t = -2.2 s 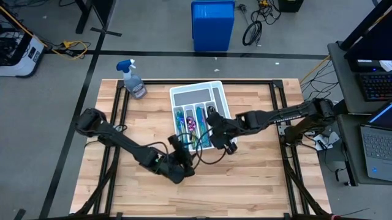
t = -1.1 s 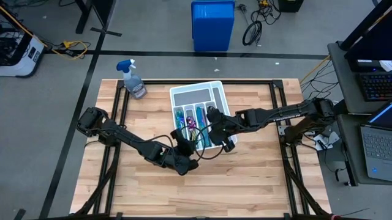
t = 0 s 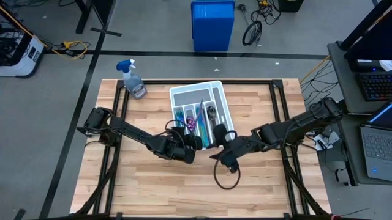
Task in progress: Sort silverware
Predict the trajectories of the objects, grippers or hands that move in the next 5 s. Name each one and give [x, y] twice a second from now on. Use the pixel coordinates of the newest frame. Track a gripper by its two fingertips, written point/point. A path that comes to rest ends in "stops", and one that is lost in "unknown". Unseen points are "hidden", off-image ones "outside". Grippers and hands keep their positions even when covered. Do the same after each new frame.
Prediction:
iridescent table knife: [197, 120] [200, 118] [206, 118] [212, 117] [209, 122] [206, 129] stops
robot's left gripper: [194, 134]/[194, 134] [202, 135]/[202, 135] [211, 134]/[211, 134] [216, 130]/[216, 130] [208, 136]/[208, 136] [201, 141]/[201, 141] [203, 139]/[207, 138] [199, 136]/[206, 137] [183, 133]/[183, 133] [168, 126]/[168, 126] [156, 133]/[156, 133]
robot's right gripper: [210, 155]/[207, 148] [210, 167]/[207, 160] [212, 173]/[208, 166] [213, 173]/[208, 166] [214, 174]/[209, 167] [213, 172]/[209, 166] [214, 173]/[210, 166] [216, 172]/[211, 166] [216, 170]/[212, 163] [225, 162]/[224, 162] [234, 157]/[234, 157]

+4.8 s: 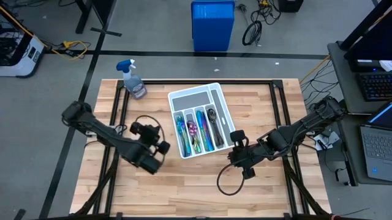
robot's left gripper: [160, 127]/[160, 127] [153, 141]/[153, 141] [152, 143]/[152, 143] [154, 137]/[154, 137] [161, 135]/[161, 135] [162, 130]/[162, 130] [160, 131]/[160, 131] [159, 129]/[159, 129] [155, 128]/[155, 128] stops
robot's right gripper: [228, 158]/[228, 158] [242, 152]/[242, 152] [237, 155]/[237, 155] [228, 146]/[228, 146] [223, 143]/[223, 143] [218, 141]/[218, 141] [226, 137]/[226, 137] [234, 132]/[234, 132] [239, 130]/[239, 130] [243, 131]/[243, 131] [245, 129]/[245, 129]

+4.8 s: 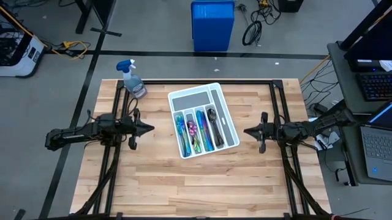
robot's left gripper: [154, 129]/[154, 129] [154, 130]/[154, 130] [154, 130]/[154, 130] [154, 130]/[154, 130] [154, 130]/[154, 130] [154, 131]/[154, 131] [154, 133]/[154, 133] [153, 137]/[153, 137] stops

